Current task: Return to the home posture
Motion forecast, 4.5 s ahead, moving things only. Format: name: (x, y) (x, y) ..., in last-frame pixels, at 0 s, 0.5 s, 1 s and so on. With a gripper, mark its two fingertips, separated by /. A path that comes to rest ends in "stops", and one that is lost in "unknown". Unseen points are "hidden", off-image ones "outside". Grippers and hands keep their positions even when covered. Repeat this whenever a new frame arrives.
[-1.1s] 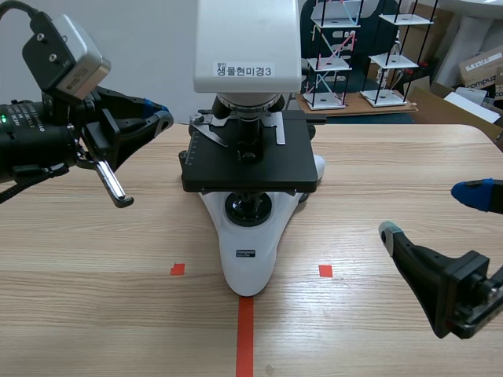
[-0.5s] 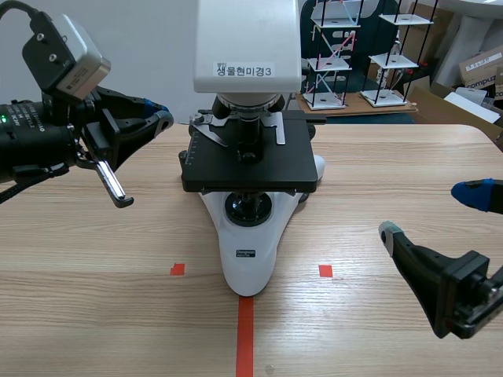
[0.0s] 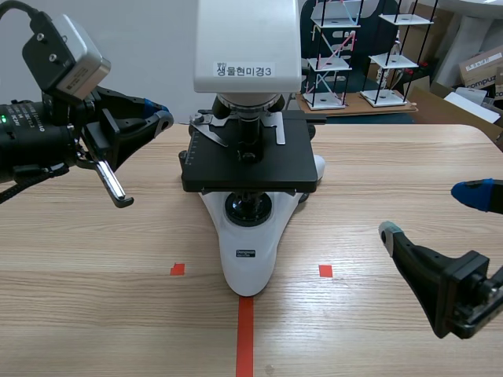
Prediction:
robot's left gripper: (166, 117)/(166, 117) (155, 115)/(166, 129) (14, 157)/(64, 190) outside/(50, 233) outside/(36, 257) outside/(26, 242) outside/(9, 231) stops

